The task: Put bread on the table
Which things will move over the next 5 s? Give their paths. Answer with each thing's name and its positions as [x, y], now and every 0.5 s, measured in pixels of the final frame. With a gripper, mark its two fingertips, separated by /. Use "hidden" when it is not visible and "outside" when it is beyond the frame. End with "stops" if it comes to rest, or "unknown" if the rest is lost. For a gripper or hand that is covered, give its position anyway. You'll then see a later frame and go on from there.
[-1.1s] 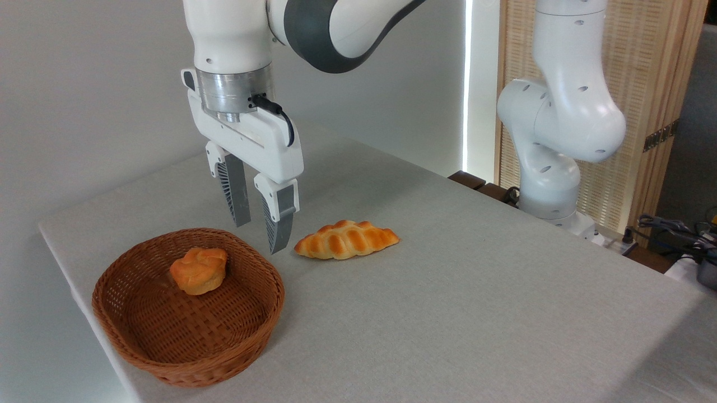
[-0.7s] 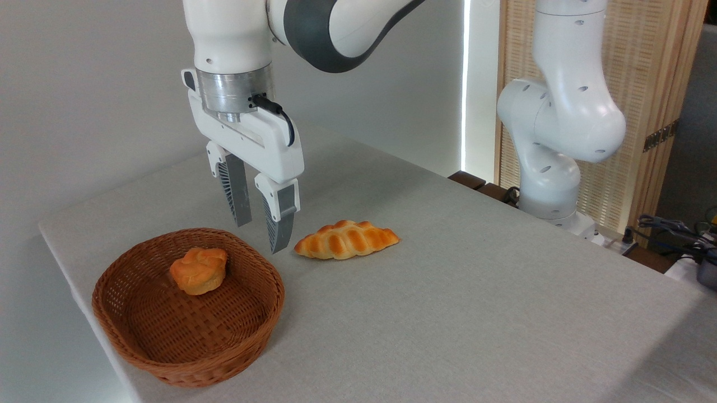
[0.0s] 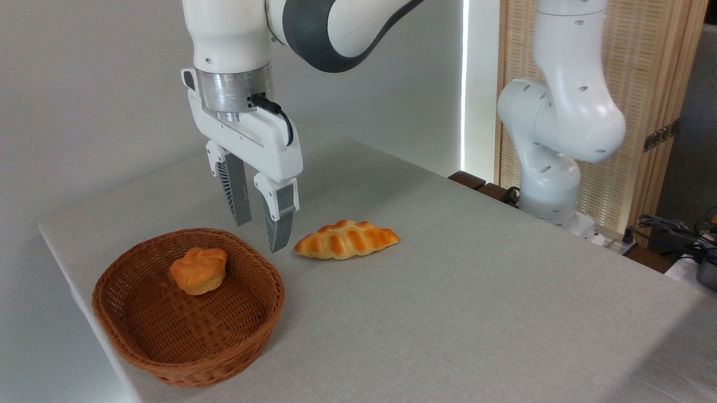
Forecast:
round bread bun: [198, 271] [198, 271] [198, 271] [198, 271] [198, 272] [197, 274] [201, 269] [232, 246] [262, 224] [264, 231] [265, 238]
robot gripper: [242, 224]/[277, 250] [213, 232]/[247, 261] [192, 242]/[225, 271] [187, 252]/[218, 279] [187, 257]/[216, 283] [185, 260]/[208, 283] [190, 256]/[209, 275] [219, 235]/[239, 252] [249, 213]/[270, 229] [249, 215]/[275, 235] [250, 218]/[280, 241]

